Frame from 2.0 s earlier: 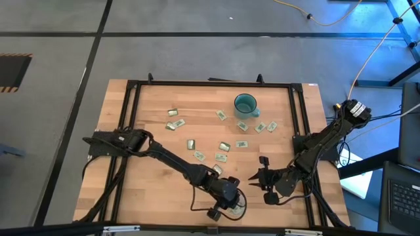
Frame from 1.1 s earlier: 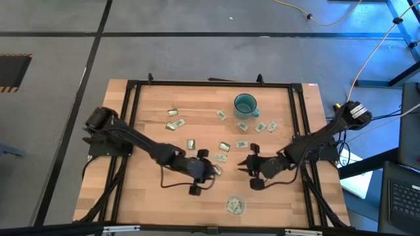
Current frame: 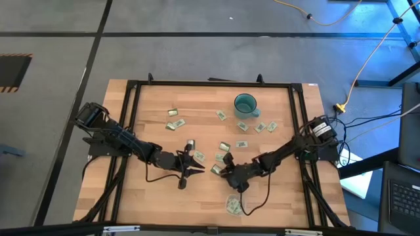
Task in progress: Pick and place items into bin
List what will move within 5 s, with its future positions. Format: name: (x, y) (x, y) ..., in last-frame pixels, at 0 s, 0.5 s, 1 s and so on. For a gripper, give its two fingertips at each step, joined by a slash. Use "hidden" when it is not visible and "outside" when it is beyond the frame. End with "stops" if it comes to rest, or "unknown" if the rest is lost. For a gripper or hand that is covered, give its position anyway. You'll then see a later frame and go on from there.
small green packet: (217, 170) (216, 169) (216, 168) (217, 168) (217, 171) (224, 183) (233, 198) (235, 203) stops
robot's right gripper: (221, 176)/(219, 172) (221, 174)/(219, 171) (220, 172)/(219, 169) (221, 171)/(221, 171) (220, 174)/(220, 174) (228, 188)/(228, 188) (239, 204)/(239, 204) (240, 207)/(239, 206) (243, 205)/(242, 201) (250, 156)/(251, 153) (246, 145)/(246, 142)

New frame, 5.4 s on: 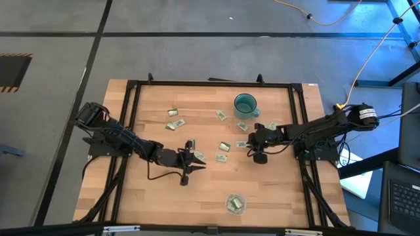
small green packet: (241, 144) (241, 144) (241, 144) (241, 144) (241, 144) (241, 144) (241, 144) (237, 147) (236, 184) (235, 195) (235, 201)
robot's left gripper: (206, 164)/(206, 167) (208, 160)/(208, 163) (209, 159)/(209, 161) stops
robot's right gripper: (246, 147)/(247, 144) (246, 147)/(246, 144) (245, 145)/(246, 142) (245, 146)/(245, 141) (245, 146)/(246, 141) (246, 148)/(246, 142) (246, 146)/(246, 145) (242, 149)/(242, 148) (242, 184)/(242, 183) (240, 200)/(240, 199) (241, 205)/(240, 203)

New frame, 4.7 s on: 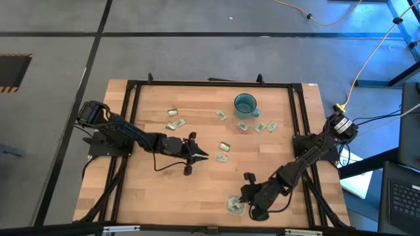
small green packet: (221, 157) (221, 157) (221, 157) (221, 157) (221, 157) (221, 158) (224, 162) (230, 176) (236, 197) (237, 206) (236, 205)
robot's left gripper: (209, 156)/(209, 158) (209, 155)/(209, 158) (209, 155)/(209, 158) (213, 159)/(213, 162) (221, 156)/(220, 160) (218, 157)/(218, 159) (218, 160)/(218, 160) (229, 175)/(229, 175) (237, 201)/(237, 201) (235, 205)/(235, 206) (235, 201)/(233, 204)
robot's right gripper: (240, 202)/(240, 201) (241, 205)/(240, 202) (243, 204)/(242, 200) (250, 184)/(249, 180) (251, 178)/(250, 175) (251, 178)/(250, 174) (251, 178)/(250, 174) (250, 176)/(250, 172) stops

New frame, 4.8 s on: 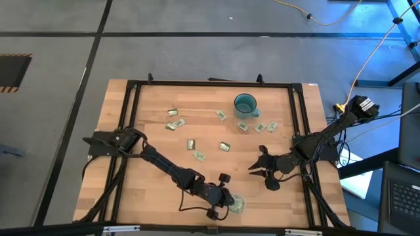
small green packet: (199, 155) hidden hidden hidden hidden hidden hidden hidden (236, 208) (235, 205) (235, 205)
robot's left gripper: (234, 201)/(234, 202) (227, 189)/(226, 192) (206, 164)/(206, 167) (203, 154)/(203, 157) (201, 157)/(201, 159) (202, 158)/(201, 158) (220, 170)/(220, 170) (233, 196)/(233, 196) (237, 210)/(237, 210) (235, 201)/(233, 204) (228, 175)/(227, 178)

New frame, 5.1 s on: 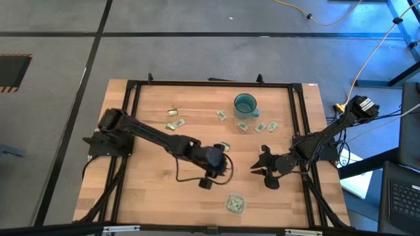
robot's left gripper: (226, 172)/(225, 175) (211, 156)/(210, 159) (203, 142)/(203, 145) stops
robot's right gripper: (251, 173)/(251, 169) (252, 151)/(253, 148) (264, 133)/(267, 131) (269, 130)/(272, 128) (269, 132)/(272, 130) (269, 131)/(272, 129) (270, 131)/(271, 130) (270, 133)/(270, 133) (248, 153)/(248, 153) (238, 191)/(238, 191) (236, 209)/(236, 209)

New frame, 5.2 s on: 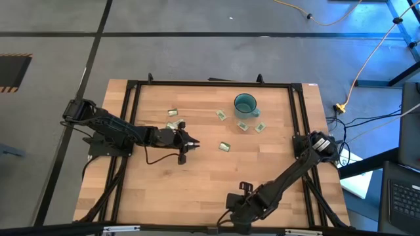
small green packet: (191, 144) (191, 144) (191, 144) (191, 144) (191, 144) hidden hidden hidden (236, 206) (235, 204) (236, 201)
robot's left gripper: (200, 142)/(200, 145) (200, 142)/(200, 145) (197, 151)/(197, 154) (191, 147)/(191, 151) (192, 146)/(192, 149) (193, 148)/(193, 148) (202, 155)/(201, 155) (224, 190)/(224, 190) (236, 208)/(236, 208) (236, 205)/(235, 207) (227, 187)/(225, 191)
robot's right gripper: (236, 209)/(236, 209) (239, 207)/(240, 203) (247, 185)/(248, 182) (242, 163)/(242, 160) (243, 161)/(243, 158) (243, 161)/(243, 158) (244, 160)/(244, 157) (244, 156)/(245, 153) (244, 158)/(244, 155) (245, 161)/(245, 158) (245, 161)/(245, 158)

